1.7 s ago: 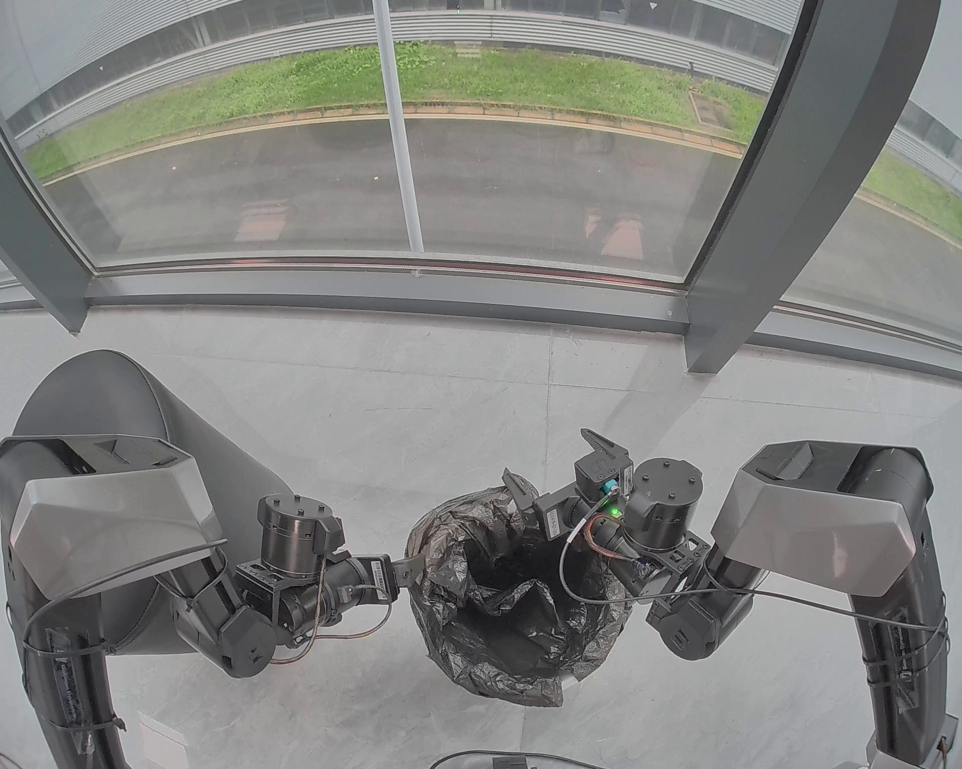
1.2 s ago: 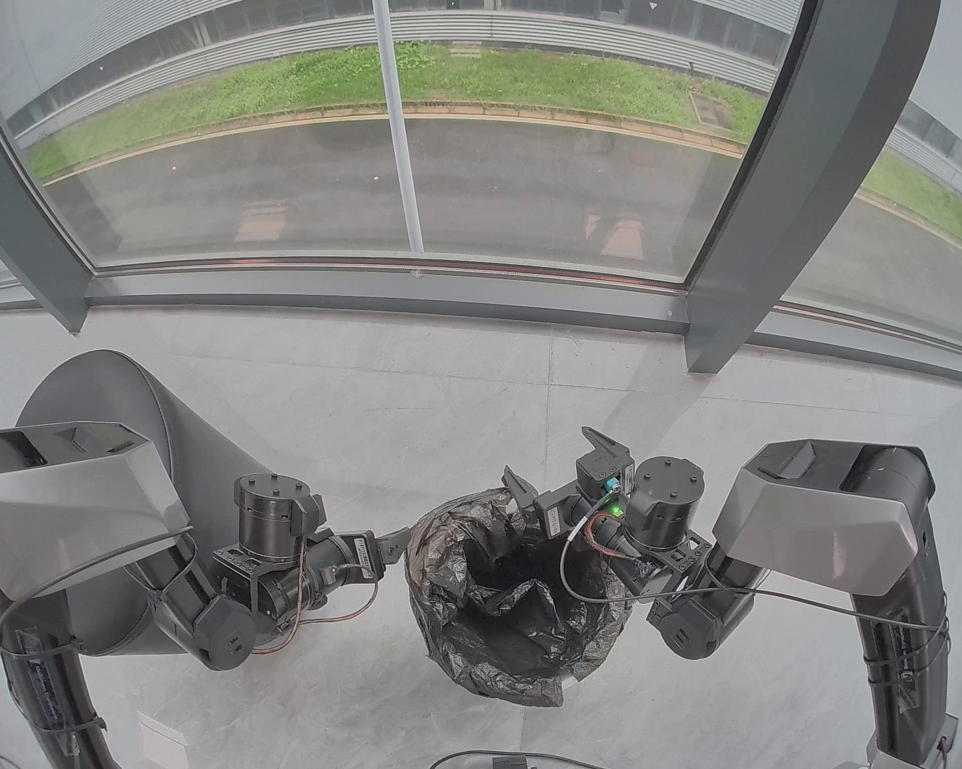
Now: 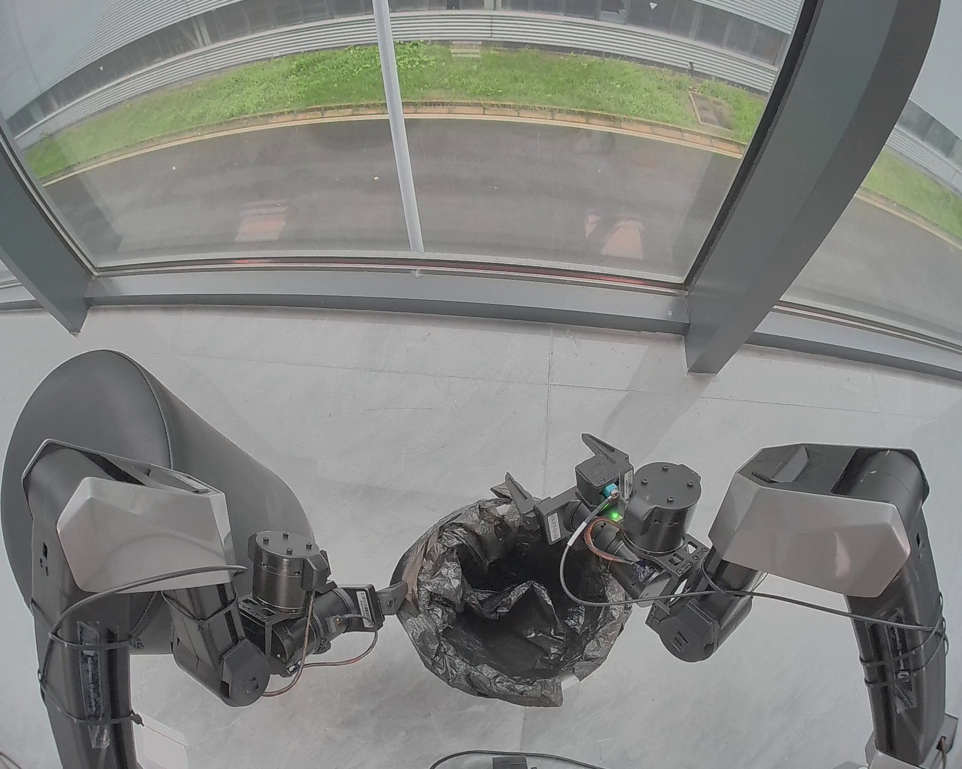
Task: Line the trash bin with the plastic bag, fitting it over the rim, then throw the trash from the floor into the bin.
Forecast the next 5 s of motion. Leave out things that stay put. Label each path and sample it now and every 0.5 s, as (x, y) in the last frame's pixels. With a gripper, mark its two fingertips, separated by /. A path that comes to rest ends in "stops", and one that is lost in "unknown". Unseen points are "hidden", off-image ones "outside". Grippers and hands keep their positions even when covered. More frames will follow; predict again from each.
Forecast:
robot's left gripper: (338, 593)/(404, 592) (353, 601)/(417, 602) (361, 597)/(423, 594) (336, 595)/(401, 591) (387, 653)/(461, 668) (408, 648)/(483, 662) (372, 617)/(448, 634) (335, 629)/(411, 645) (349, 648)/(424, 666) (349, 660)/(423, 680) (361, 662)/(432, 682)
robot's right gripper: (512, 476)/(584, 440) (512, 478)/(583, 442) (516, 480)/(586, 445) (530, 456)/(602, 431) (562, 420)/(632, 403) (566, 414)/(636, 399) stops

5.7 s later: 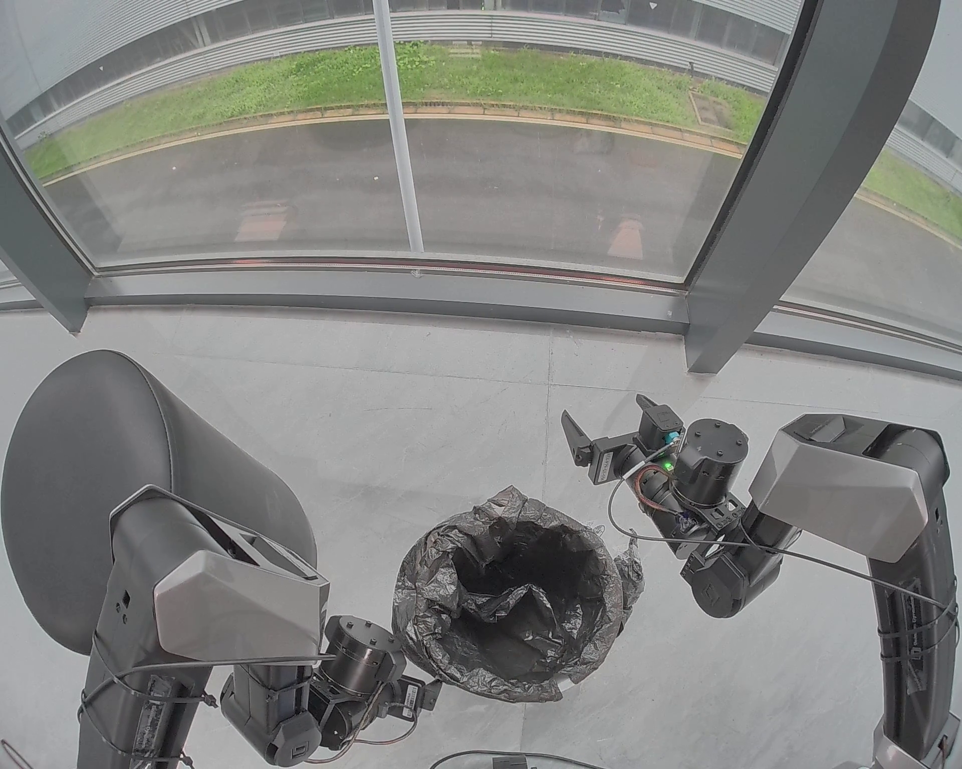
robot's left gripper: (366, 664)/(435, 687) (367, 648)/(441, 673) (376, 623)/(454, 649) (455, 565)/(537, 580) (466, 564)/(542, 574) (467, 573)/(541, 583) (416, 484)/(509, 495) (244, 424)/(314, 415) (206, 416)/(258, 397) (205, 418)/(257, 399) (213, 420)/(264, 402)
robot's right gripper: (568, 415)/(638, 401) (568, 416)/(638, 401) (568, 416)/(637, 402) (567, 417)/(637, 402) (564, 425)/(633, 410) (563, 427)/(632, 411) (582, 432)/(649, 422) (616, 497)/(680, 484) (598, 496)/(660, 481) (569, 485)/(628, 470) (572, 488)/(629, 478)

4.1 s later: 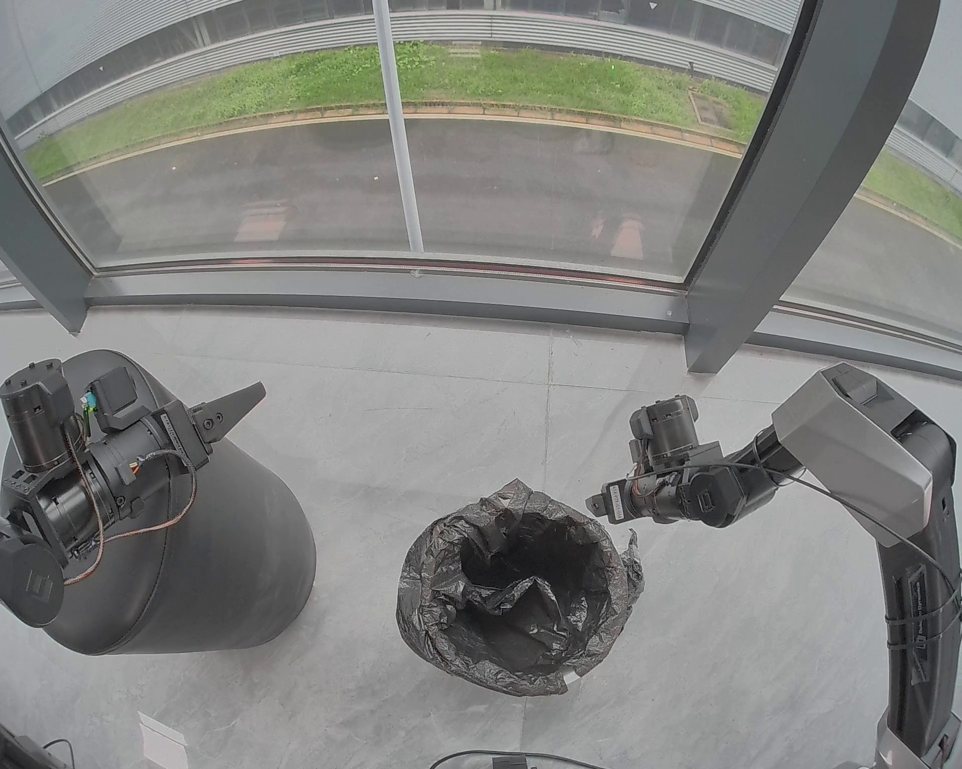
crumpled black and white plastic trash: (615, 565) (615, 565) (615, 565) (615, 565) (616, 566) (621, 566) (629, 543) (637, 490) (645, 395) (594, 487) (526, 559)
robot's left gripper: (205, 416)/(257, 396) (207, 420)/(258, 401) (215, 422)/(265, 405) (217, 426)/(267, 409) (221, 431)/(270, 414) (225, 435)/(273, 419) (226, 436)/(274, 420) (222, 432)/(270, 417) (222, 427)/(269, 413) (226, 428)/(275, 415) (232, 432)/(282, 421)
robot's right gripper: (592, 502)/(652, 486) (567, 486)/(626, 472) (576, 490)/(632, 480) (582, 498)/(637, 489) (587, 523)/(640, 513) (603, 537)/(621, 534) (612, 529)/(615, 529) (632, 425)/(635, 425) (636, 328)/(641, 328) (569, 401)/(575, 400) (491, 487)/(497, 485)

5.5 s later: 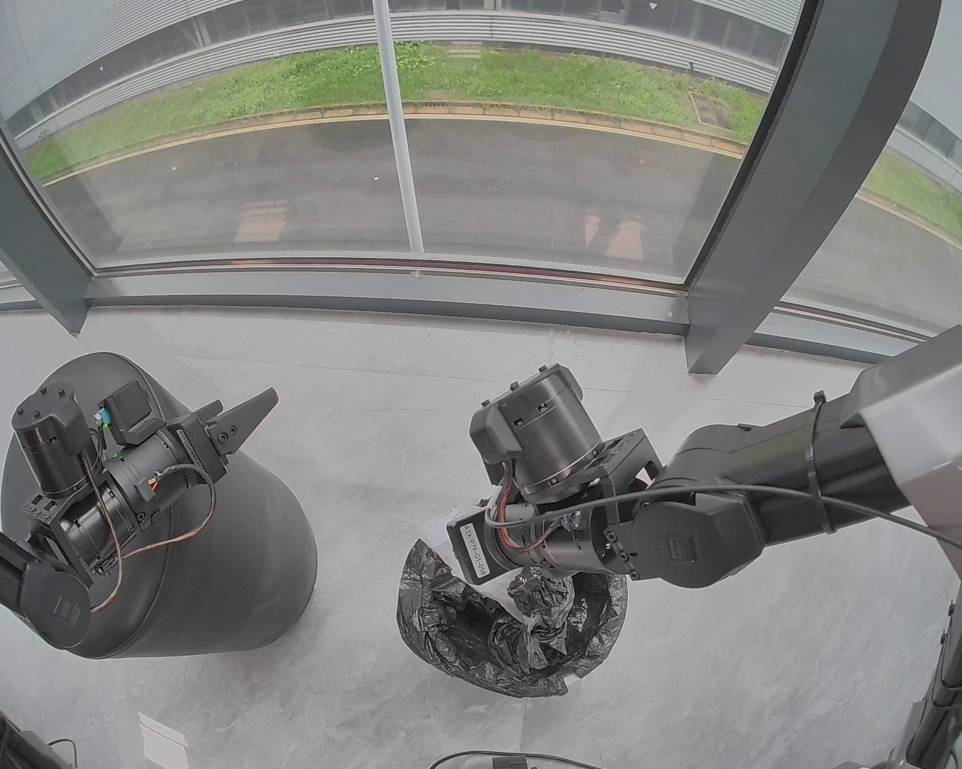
crumpled black and white plastic trash: (514, 587) (522, 598) (529, 609) (531, 611) (530, 609) (527, 608) (523, 608) (522, 607) (526, 603) stops
robot's left gripper: (233, 433)/(283, 422) (233, 433)/(284, 422) (235, 434)/(285, 424) (235, 434)/(285, 423) (237, 436)/(289, 428) (238, 437)/(290, 430) (237, 437)/(290, 430) (238, 437)/(290, 430) (244, 446)/(297, 439) stops
robot's right gripper: (474, 527)/(479, 525) (487, 554)/(492, 552) (494, 569)/(498, 567) (504, 569)/(508, 567) (511, 564)/(518, 561) (474, 560)/(548, 529) (448, 564)/(527, 537) (440, 611)/(516, 585) (471, 590)/(540, 571) (468, 585)/(536, 569) (469, 552)/(543, 535)

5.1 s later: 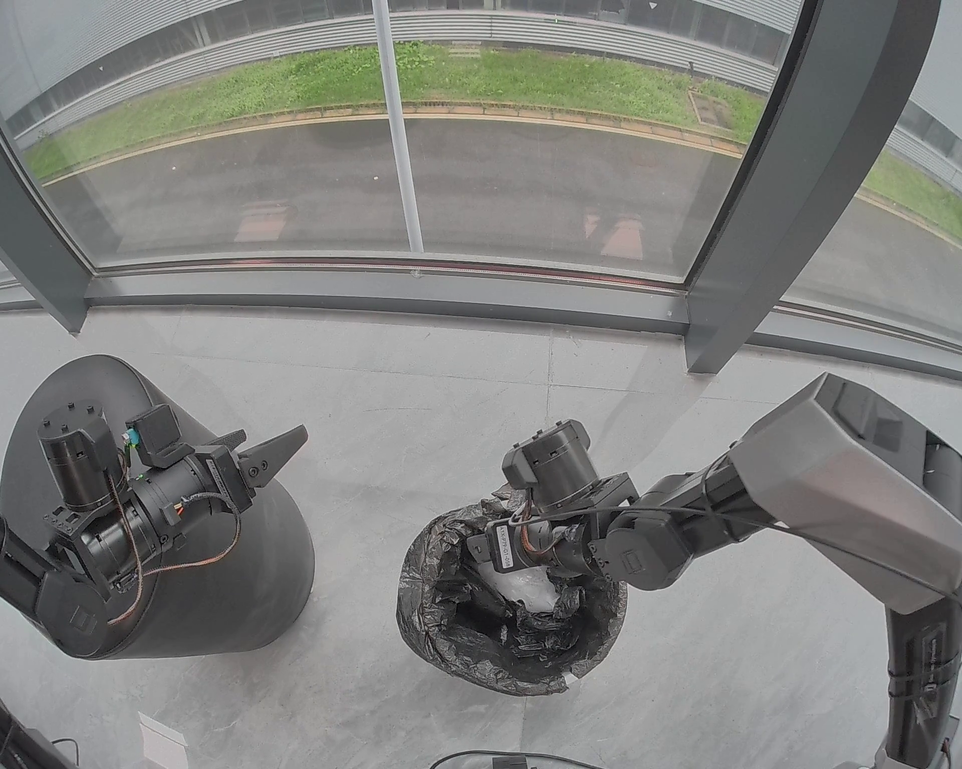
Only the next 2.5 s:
robot's left gripper: (244, 450)/(300, 446) (235, 442)/(295, 442) (235, 440)/(296, 441) (235, 437)/(296, 439) (242, 443)/(304, 447) (204, 420)/(277, 436)
robot's right gripper: (474, 543)/(551, 526) (537, 511)/(620, 496) (655, 500)/(741, 487) (861, 471)/(919, 472) outside outside

